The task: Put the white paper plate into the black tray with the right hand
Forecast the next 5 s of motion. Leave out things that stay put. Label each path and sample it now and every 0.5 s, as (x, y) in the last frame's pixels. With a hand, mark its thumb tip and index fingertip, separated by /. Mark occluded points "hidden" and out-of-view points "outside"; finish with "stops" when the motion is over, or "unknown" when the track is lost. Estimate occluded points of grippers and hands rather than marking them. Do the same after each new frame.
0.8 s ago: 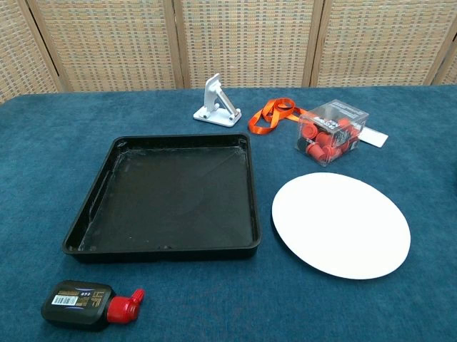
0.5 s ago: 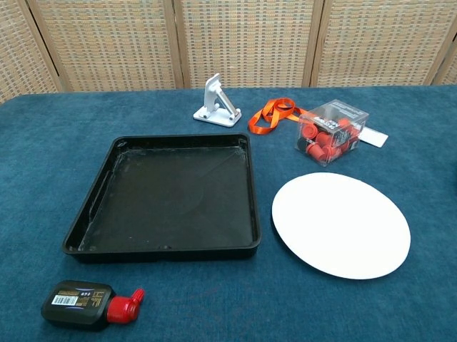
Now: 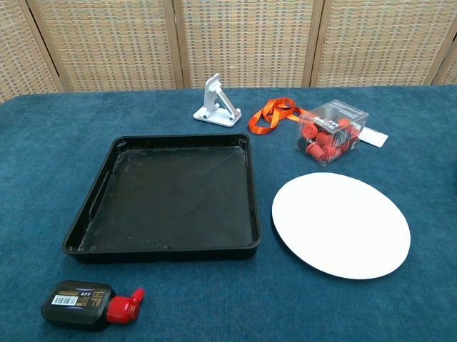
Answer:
white paper plate: (341, 225) (341, 225) (341, 225) (341, 225) (341, 225) (341, 225) (339, 223) (337, 222) (338, 219) (339, 213) (340, 209)
right robot hand: outside outside (429, 278)/(393, 176) (400, 274)/(375, 185) (391, 279)/(365, 201) (382, 281)/(356, 209) (374, 277)/(349, 210) (367, 271)/(345, 216) (365, 260)/(348, 231) (363, 253)/(360, 236) (361, 247)/(368, 240)

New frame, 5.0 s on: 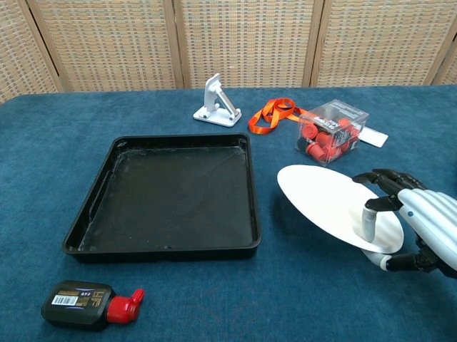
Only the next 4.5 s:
white paper plate: (340, 209) (343, 184) (315, 135) (261, 127) (219, 126) (183, 128) (158, 134) (148, 157) (156, 182) (161, 185)
right robot hand: (361, 247)/(368, 240) (358, 210)/(368, 207) (329, 166)/(339, 163) (276, 154)/(284, 150) (232, 153)/(241, 149) (195, 155)/(204, 151) (172, 161)/(180, 157) (160, 178)/(164, 160) (166, 188)/(159, 143) (214, 182)/(198, 112)

